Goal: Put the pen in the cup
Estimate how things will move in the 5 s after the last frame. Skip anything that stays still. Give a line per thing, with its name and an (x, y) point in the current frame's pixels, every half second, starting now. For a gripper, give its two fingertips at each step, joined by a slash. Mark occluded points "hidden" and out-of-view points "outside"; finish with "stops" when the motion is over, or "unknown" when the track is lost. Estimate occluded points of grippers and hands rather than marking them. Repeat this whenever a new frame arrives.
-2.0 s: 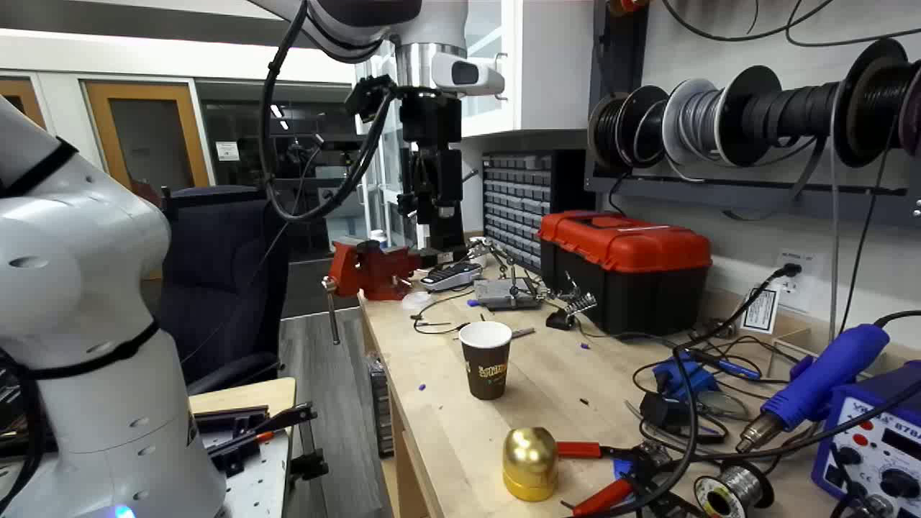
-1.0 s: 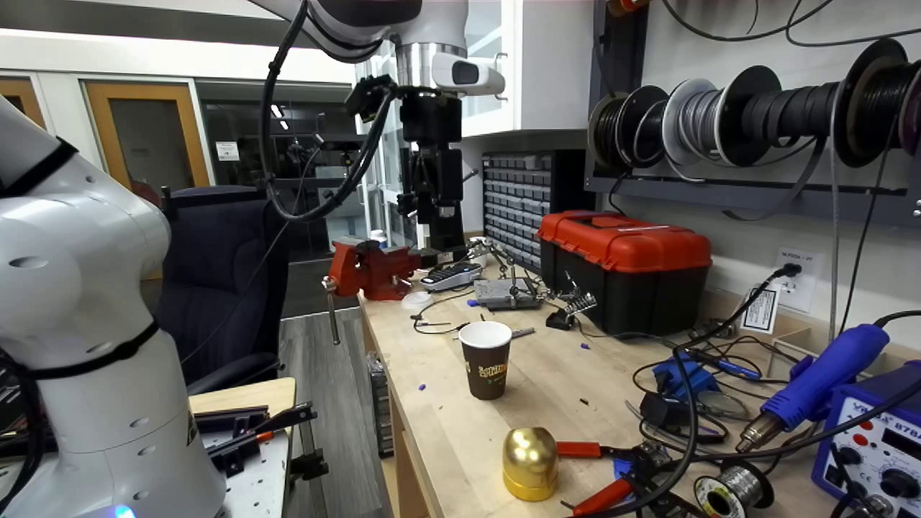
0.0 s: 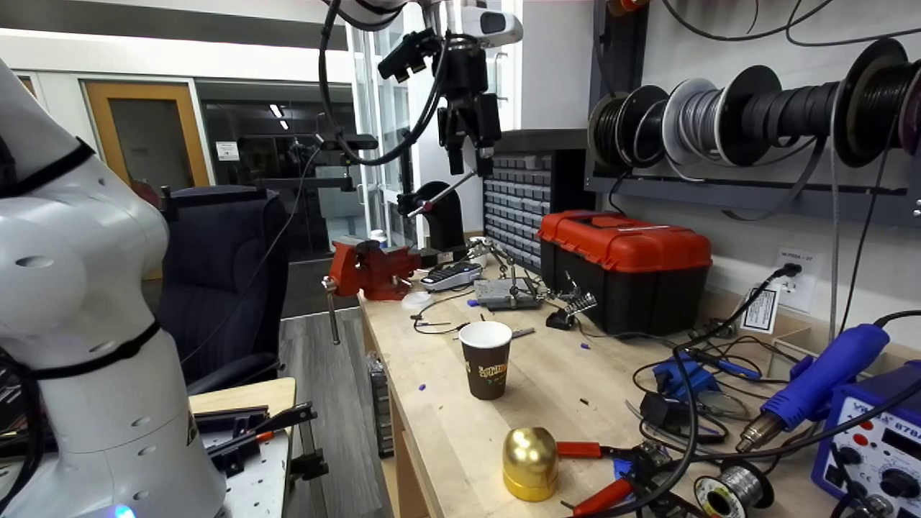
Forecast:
gripper: (486, 176)/(460, 175) (498, 177)/(473, 174) (511, 193)/(488, 186) (523, 212)/(502, 203) (524, 228)/(504, 218) (524, 231)/(504, 220) (519, 276)/(501, 262) (523, 305)/(505, 289) (524, 325)/(506, 307) (534, 331)/(511, 316) (534, 330)/(509, 318)

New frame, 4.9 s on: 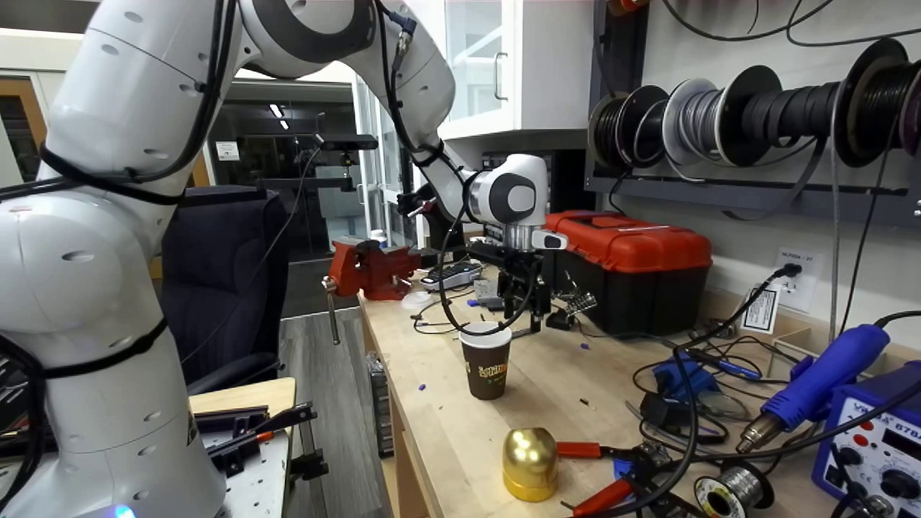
grey marker pen with black cap: (508, 337) (508, 337) (508, 337) (508, 337) (508, 337) (508, 337) (506, 336) (502, 335) (497, 331) (489, 322) (483, 313)
gripper: (535, 331)/(510, 318) (533, 329)/(508, 318) (536, 329)/(509, 318) (536, 328)/(507, 318) (531, 335)/(503, 322) (530, 336)/(505, 325) (519, 338)/(509, 333) (516, 338)/(515, 338) (503, 339)/(502, 338) (502, 325)/(501, 324) (500, 309)/(499, 308)

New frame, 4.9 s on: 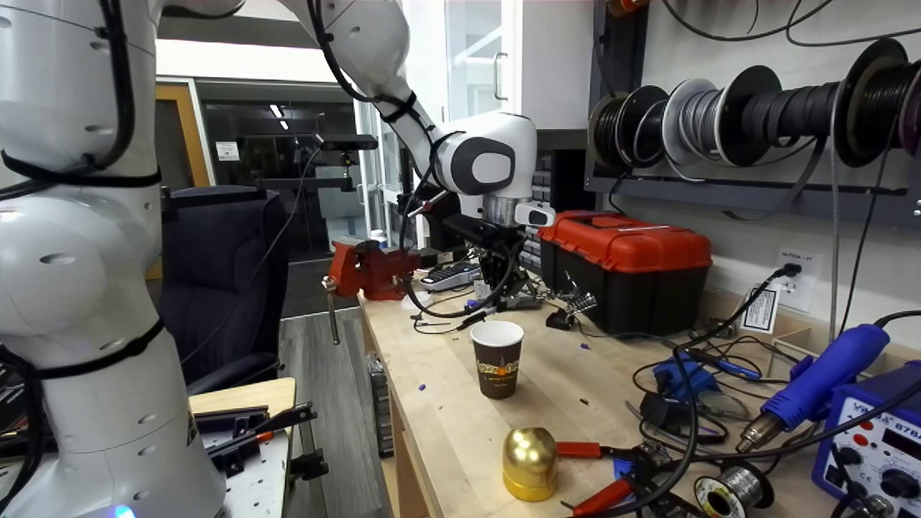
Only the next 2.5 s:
grey marker pen with black cap: (482, 315) (489, 298) (507, 290) (527, 293) (535, 307) (528, 322)
gripper: (500, 310)/(499, 309) (497, 297)/(497, 297) (515, 284)/(515, 283) (535, 288)/(535, 288) (544, 303)/(543, 302) (538, 317)/(537, 316)

